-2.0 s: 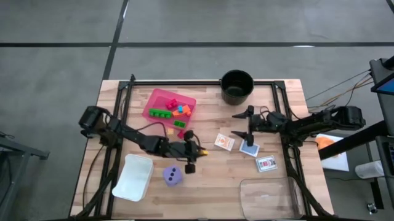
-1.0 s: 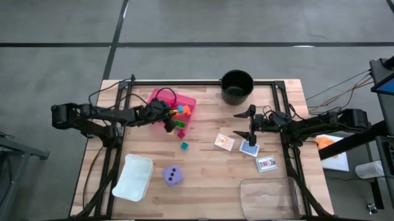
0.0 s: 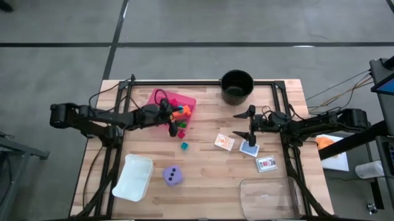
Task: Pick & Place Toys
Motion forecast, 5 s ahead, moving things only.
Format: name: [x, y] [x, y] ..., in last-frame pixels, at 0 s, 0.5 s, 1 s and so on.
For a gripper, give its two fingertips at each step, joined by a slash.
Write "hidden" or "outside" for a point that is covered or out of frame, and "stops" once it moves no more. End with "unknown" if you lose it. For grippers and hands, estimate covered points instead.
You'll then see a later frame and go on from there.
small teal block: [184, 146] [184, 146] [184, 146] [184, 146] hidden hidden hidden hidden [201, 145] [201, 139] [190, 120]
robot's left gripper: [184, 109]/[188, 120] [185, 128]/[187, 140] [184, 132]/[186, 144] [188, 139]/[188, 152] [185, 139]/[184, 151] [183, 140]/[182, 151] [185, 142]/[184, 153] [185, 145]/[185, 150] [197, 143]/[197, 149] [204, 139]/[204, 144] [194, 118]/[195, 123]

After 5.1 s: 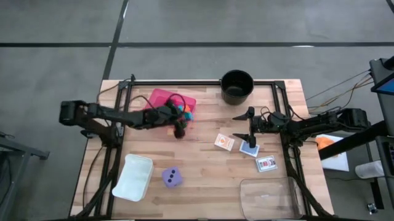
small teal block: [188, 116] [171, 110] [168, 112] stops
robot's left gripper: [187, 114]/[189, 118] [170, 108]/[173, 112] [165, 108]/[172, 117] [178, 109]/[184, 119] [184, 124]/[189, 134] [183, 135]/[189, 143] [182, 136]/[189, 144] [180, 132]/[187, 141] [178, 129]/[186, 137] [180, 132]/[187, 139] [182, 135]/[185, 138]

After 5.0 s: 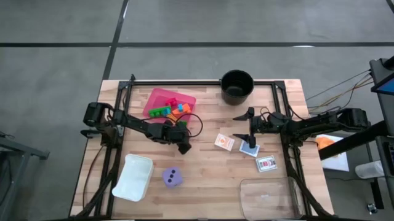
small magenta block: hidden [203, 144] [195, 131] [175, 116] [171, 118] stops
robot's left gripper: [182, 135]/[185, 138] [201, 140]/[203, 145] [199, 131]/[200, 137] [172, 109]/[175, 113] [166, 109]/[174, 117] [175, 110]/[183, 119] [177, 126]/[182, 134] [175, 131]/[180, 138] [172, 131]/[178, 139] [166, 131]/[176, 139] [164, 130]/[173, 137]

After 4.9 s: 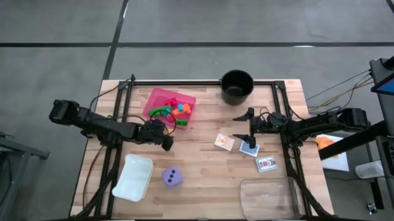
small yellow block: [171, 131] hidden hidden hidden [184, 139] [179, 128] [173, 116] stops
robot's left gripper: [165, 130]/[174, 137] [168, 129]/[177, 136] [169, 130]/[176, 136] [171, 133]/[176, 137] [191, 135]/[193, 141] [186, 117]/[189, 123] [172, 109]/[179, 119] [183, 108]/[188, 120] [176, 114]/[178, 127] [165, 117]/[166, 129] [165, 118]/[166, 129]
robot's right gripper: [232, 134]/[232, 120] [232, 134]/[232, 121] [232, 135]/[232, 121] [232, 135]/[232, 121] [232, 135]/[232, 121] [232, 135]/[232, 121] [232, 135]/[232, 122] [232, 136]/[232, 122] [229, 134]/[229, 120] [216, 136]/[217, 123] [209, 139]/[209, 125]

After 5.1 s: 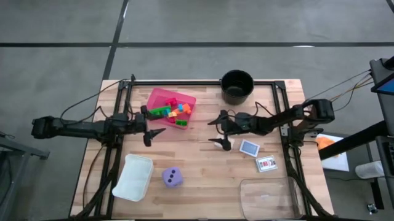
orange and white card box: [224, 142] [224, 142] [224, 142] [224, 142] [224, 142] [233, 143] [225, 147] [222, 148] [221, 148] hidden [217, 153]
robot's right gripper: [208, 139]/[207, 125] [210, 141]/[209, 127] [222, 142]/[222, 134] [229, 142]/[229, 142] [233, 146]/[233, 146] [234, 150]/[234, 150] [236, 150]/[236, 150] [232, 145]/[232, 145] [231, 150]/[231, 150] stops

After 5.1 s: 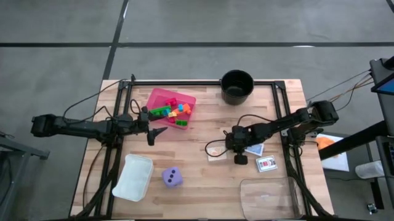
robot's right gripper: [232, 149]/[232, 149] [226, 150]/[226, 150] [224, 151]/[224, 150] [225, 152]/[225, 152] [227, 152]/[227, 152] [224, 149]/[224, 149] [221, 153]/[221, 153] [220, 156]/[220, 156] [222, 156]/[222, 156] [225, 156]/[225, 156] [225, 156]/[225, 156]

